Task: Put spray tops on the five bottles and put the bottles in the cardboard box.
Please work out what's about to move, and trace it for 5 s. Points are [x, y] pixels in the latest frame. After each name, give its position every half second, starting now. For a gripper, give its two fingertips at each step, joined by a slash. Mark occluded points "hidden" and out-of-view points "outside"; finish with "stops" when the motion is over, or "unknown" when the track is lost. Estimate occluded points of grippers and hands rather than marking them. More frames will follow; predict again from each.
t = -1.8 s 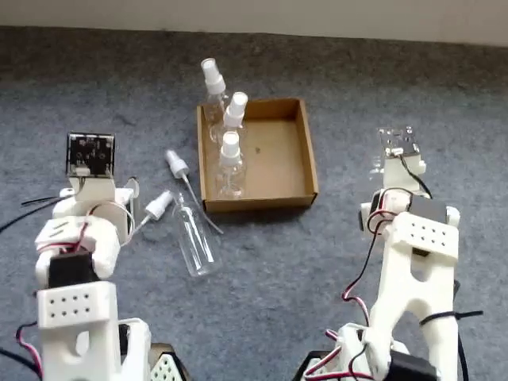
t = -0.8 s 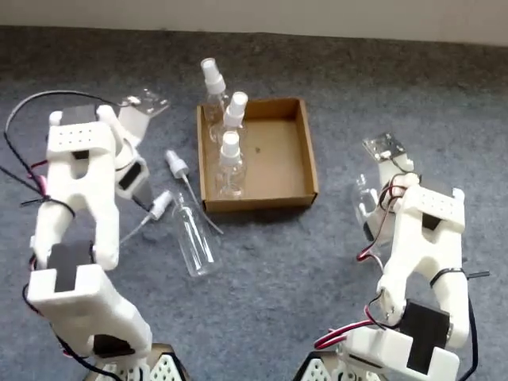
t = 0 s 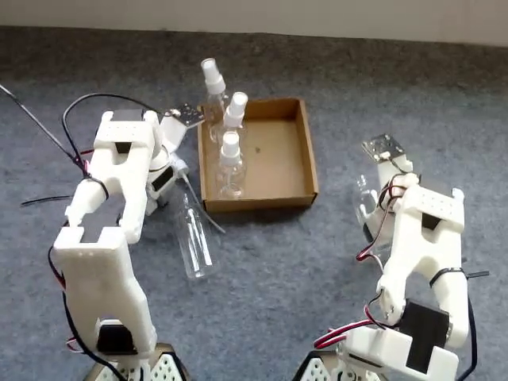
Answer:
clear plastic bottle: [372, 216] [372, 232] [378, 233] [379, 233] [378, 232] hidden [300, 175] [289, 193] [279, 208] [277, 209] [283, 204]
white spray top with tube: [139, 214] [112, 197] [107, 196] [106, 195] [106, 195] [98, 181] [97, 144] [159, 99] [247, 86] [287, 94] [290, 98]
left gripper: [151, 197]/[162, 206] [125, 175]/[137, 183] [121, 170]/[134, 178] [121, 169]/[133, 177] [121, 169]/[133, 177] [112, 154]/[125, 162] [102, 118]/[127, 125] [163, 58]/[197, 66] [256, 37]/[288, 49] [297, 51]/[327, 65] [297, 58]/[326, 70]
right gripper: [364, 230]/[391, 218] [367, 254]/[393, 236] [357, 228]/[393, 215] [350, 229]/[388, 211] [354, 228]/[381, 211] [378, 193]/[408, 187] [321, 174]/[357, 165] [267, 191]/[305, 174] [257, 203]/[294, 187] [254, 200]/[291, 184] [260, 196]/[298, 180]

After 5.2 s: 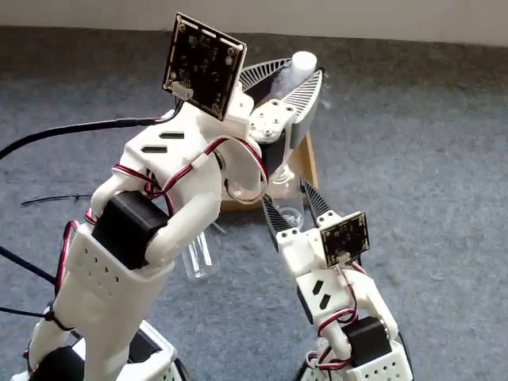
clear plastic bottle: [287, 201] [287, 201] [287, 201] [287, 202] [282, 188] [272, 153] [245, 163] [248, 162] [275, 120] [283, 102] [279, 107]
white spray top with tube: [289, 97] [289, 135] [280, 145] [280, 163] [278, 157] [272, 114] [242, 125] [244, 130] [275, 87] [285, 71] [281, 80]
left gripper: [293, 58]/[322, 70] [292, 102]/[317, 113] [278, 95]/[318, 112] [256, 106]/[295, 121] [232, 130]/[269, 146] [206, 166]/[249, 190] [199, 180]/[241, 210] [194, 179]/[239, 207] [177, 177]/[225, 197] [169, 175]/[217, 193] [169, 175]/[217, 193]
right gripper: [264, 194]/[302, 179] [264, 194]/[302, 179] [264, 194]/[302, 179] [264, 194]/[302, 180] [259, 179]/[297, 166] [249, 144]/[285, 131] [222, 153]/[259, 140] [225, 154]/[264, 138] [256, 111]/[291, 101] [267, 91]/[298, 87] [264, 95]/[295, 91]

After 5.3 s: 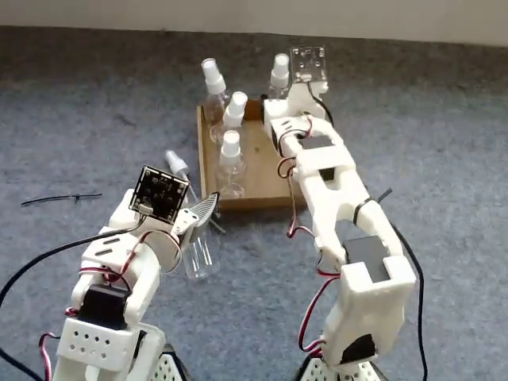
white spray top with tube: [279, 86] [283, 89] [286, 93] stops
clear plastic bottle: [194, 238] [194, 238] [194, 238] [194, 238] [194, 238] [194, 238] [194, 238] [194, 238] hidden hidden [161, 250]
left gripper: [169, 175]/[217, 193] [169, 175]/[217, 193] [169, 175]/[217, 193] [169, 175]/[217, 193] [140, 166]/[190, 180] [92, 153]/[145, 158] [63, 144]/[118, 144] outside outside outside outside
right gripper: [263, 97]/[293, 94] [265, 100]/[295, 96] [267, 106]/[299, 102] [268, 108]/[303, 104] [256, 105]/[294, 99] [238, 102]/[278, 93] [213, 132]/[252, 117] [179, 211]/[210, 188] [172, 246]/[197, 222] [178, 249]/[199, 230] [154, 268]/[178, 244]

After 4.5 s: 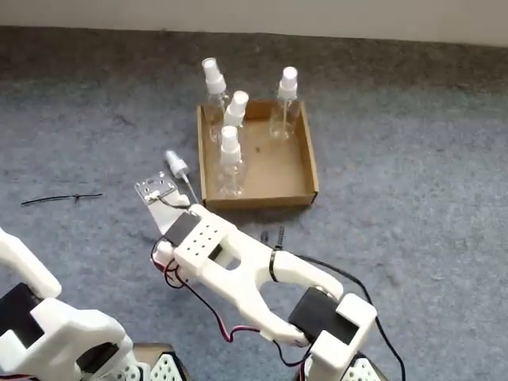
clear plastic bottle: hidden [161, 250] [353, 175] [377, 200] [390, 214] [385, 211] [381, 211] [380, 212] [385, 215] [387, 218] [393, 222]
white spray top with tube: [187, 182] [187, 182] [187, 182] [187, 182] [187, 182] [187, 182] [187, 182] [187, 183] [187, 184] [179, 191] [145, 202]
left gripper: outside outside [52, 143]/[102, 136] [102, 150]/[148, 141] [136, 155]/[179, 146] [144, 162]/[185, 152] [149, 168]/[185, 158] [154, 166]/[183, 159] [161, 165]/[183, 159] [163, 166]/[177, 163] [135, 176]/[150, 174]
right gripper: [178, 249]/[199, 230] [154, 268]/[178, 244] [337, 194]/[371, 187] [360, 213]/[392, 211] [373, 227]/[404, 227] [372, 232]/[401, 228] [370, 233]/[399, 226] [369, 233]/[399, 226] [374, 236]/[403, 232] [375, 238]/[404, 235] [377, 241]/[407, 240]

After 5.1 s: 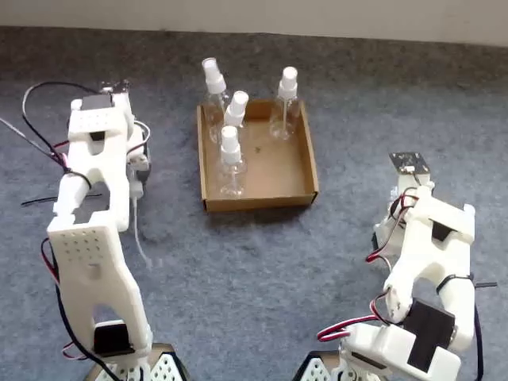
white spray top with tube: [136, 205] [141, 217] [143, 221] stops
left gripper: [129, 178]/[143, 176] [138, 191]/[153, 192] [141, 196]/[156, 197] stops
right gripper: [377, 242]/[407, 241] [381, 237]/[415, 239] [383, 227]/[419, 231] [384, 215]/[420, 218] [386, 213]/[424, 219] [390, 209]/[427, 215] [404, 208]/[440, 218] [411, 209]/[445, 219] [407, 213]/[443, 214] [405, 220]/[441, 213] [405, 222]/[440, 213]

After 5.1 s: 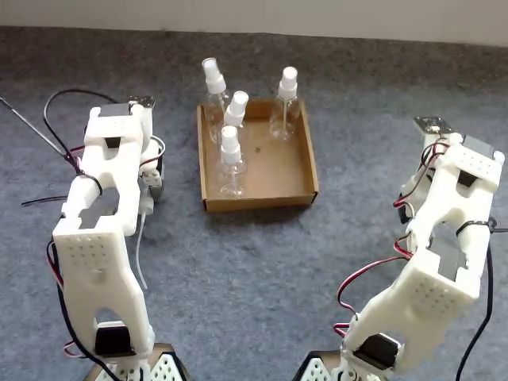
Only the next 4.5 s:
clear plastic bottle: hidden hidden hidden hidden hidden [382, 179] [303, 198] [285, 210] stops
white spray top with tube: [143, 221] [143, 221] [143, 221] [143, 220] [144, 217] [147, 154] [188, 84] [260, 83] [289, 103] [292, 105]
left gripper: [141, 195]/[156, 197] [141, 195]/[156, 197] [141, 195]/[156, 197] [141, 194]/[156, 195] [141, 191]/[156, 193] [143, 115]/[164, 117] [184, 35]/[216, 41] [267, 32]/[297, 45] [306, 55]/[329, 68] [314, 55]/[334, 67]
right gripper: [405, 222]/[440, 213] [404, 226]/[438, 214] [405, 227]/[436, 216] [407, 216]/[437, 208] [411, 199]/[441, 196] [362, 169]/[399, 163] [281, 198]/[321, 182] [262, 209]/[304, 191] stops

